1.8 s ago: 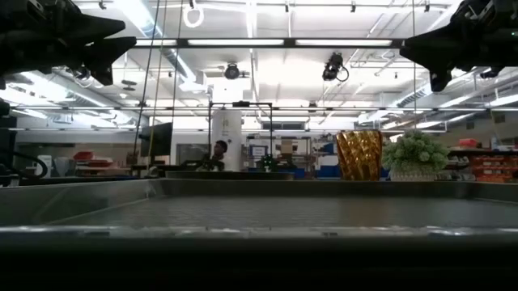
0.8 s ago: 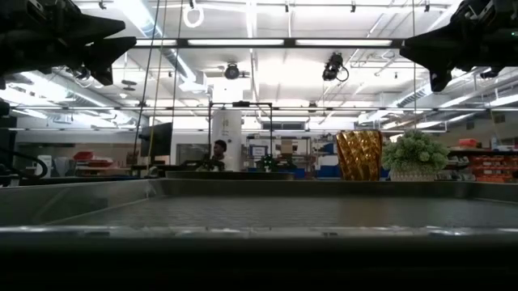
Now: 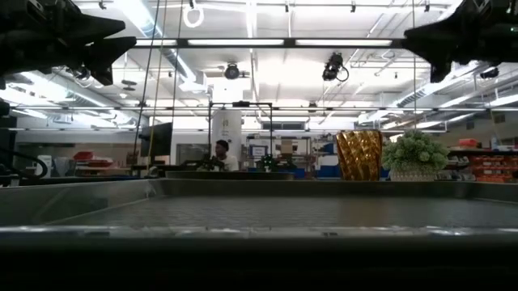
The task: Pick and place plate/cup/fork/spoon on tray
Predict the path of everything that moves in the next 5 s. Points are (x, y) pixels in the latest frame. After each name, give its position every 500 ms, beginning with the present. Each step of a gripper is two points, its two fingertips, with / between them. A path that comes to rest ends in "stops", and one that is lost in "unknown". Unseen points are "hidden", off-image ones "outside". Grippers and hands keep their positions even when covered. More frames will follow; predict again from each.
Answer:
amber faceted cup: (359, 158) (359, 158) (359, 158) (359, 158) (359, 158) (359, 158) (359, 158) (359, 158) (367, 158) (365, 148) (377, 125)
robot's left gripper: (136, 40)/(125, 26) (132, 22)/(121, 7) (133, 21)/(126, 8) (138, 47)/(138, 36) (138, 48)/(138, 37) (140, 55)/(140, 45) stops
robot's right gripper: (404, 33)/(400, 40) (404, 17)/(404, 24) (384, 42)/(385, 46) (368, 90)/(372, 92) (361, 109)/(365, 111) (359, 126)/(364, 128) (361, 134)/(365, 135) (365, 143)/(368, 143) (369, 143)/(369, 143) (366, 126)/(366, 127) (371, 107)/(371, 107)

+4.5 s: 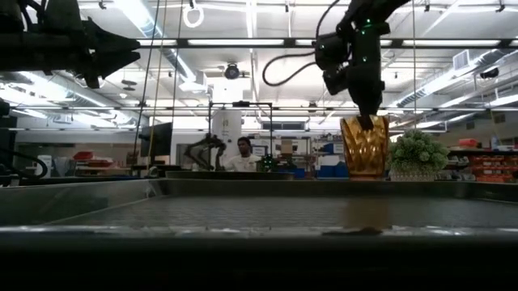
amber faceted cup: (365, 148) (377, 125) (396, 118) (426, 135) (456, 151) stops
robot's left gripper: (140, 55)/(140, 45) (140, 57)/(141, 47) (140, 56)/(140, 46) (140, 54)/(140, 43) (140, 55)/(140, 44) (142, 79)/(143, 68) (147, 116)/(152, 106) (154, 138)/(163, 134) (151, 159)/(162, 156) (161, 168)/(172, 166) (163, 171)/(175, 171)
robot's right gripper: (366, 126)/(366, 127) (371, 107)/(371, 107) (411, 104)/(411, 104) (448, 126)/(448, 126) (447, 132)/(446, 134) (436, 99)/(435, 103) (390, 62)/(395, 63) (367, 64)/(371, 67) (370, 45)/(374, 47) (379, 32)/(383, 33) (378, 33)/(382, 34)

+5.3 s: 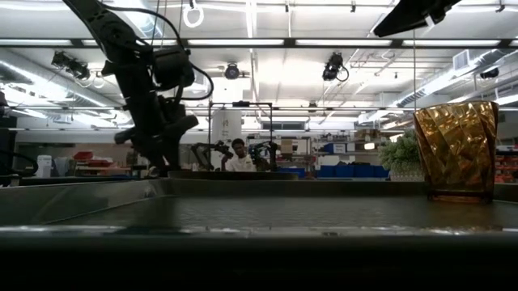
dark round plate: (232, 177) (229, 177) (227, 177) (227, 176) (233, 159) (269, 156) (322, 169) (375, 181) (400, 187) (405, 189) (405, 189)
gray textured tray: (263, 223) (263, 223) (261, 230) (259, 234) stops
robot's left gripper: (165, 171)/(177, 170) (164, 184)/(176, 182) (168, 187)/(174, 186) (174, 183)/(177, 183) (196, 159)/(196, 158) (219, 126)/(219, 125) (248, 145)/(249, 145) (315, 152)/(316, 152) (324, 155)/(328, 153) (309, 153)/(316, 147) (252, 167)/(252, 165)
robot's right gripper: (375, 34)/(379, 35) (372, 36)/(376, 37) (372, 36)/(376, 37) (372, 36)/(376, 37) (371, 33)/(374, 34) (368, 35)/(372, 36) stops

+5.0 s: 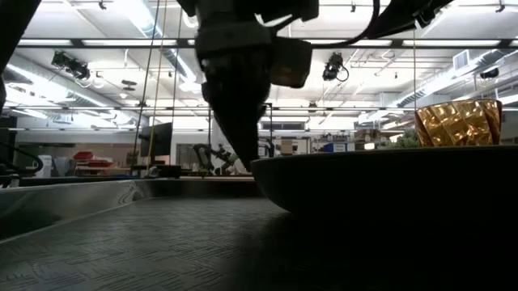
dark round plate: (405, 189) (413, 189) (437, 188) (436, 187) (428, 187) (420, 186) (413, 184) stops
gray textured tray: (259, 234) (259, 234) (259, 234) (259, 234) (260, 229) (262, 224) (264, 220) stops
robot's left gripper: (252, 167)/(252, 165) (255, 185)/(256, 183) (293, 184)/(296, 181) (194, 188)/(192, 190) (180, 189)/(180, 190) (187, 185)/(187, 185) (189, 175)/(189, 176) (139, 125)/(140, 124) outside outside outside
robot's right gripper: (365, 35)/(368, 37) (362, 30)/(365, 33) (361, 28)/(363, 30) (361, 27)/(362, 30) (360, 25)/(361, 28) (360, 25)/(362, 28) (361, 26)/(362, 29) (362, 22)/(361, 26) (364, 20)/(361, 23) (366, 13)/(361, 18) (368, 11)/(362, 15)

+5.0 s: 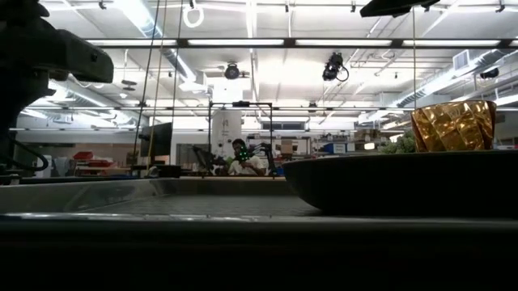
fork with orange handle: hidden hidden hidden hidden (11, 166) (73, 142) (166, 133) (253, 15) (235, 75) (218, 135) (211, 187)
robot's left gripper: outside outside outside outside outside (112, 146)/(117, 145) (194, 137)/(198, 135) (268, 33)/(271, 31) (284, 50)/(287, 48) (229, 149)/(234, 148) (234, 175)/(243, 174)

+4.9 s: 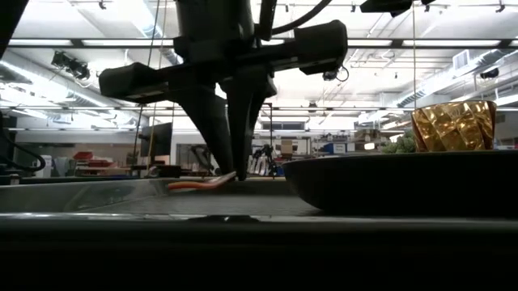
fork with orange handle: (204, 183) (241, 204) stops
robot's left gripper: (232, 175)/(239, 174) (229, 176)/(244, 174) (180, 162)/(195, 161) outside outside outside outside outside outside outside outside

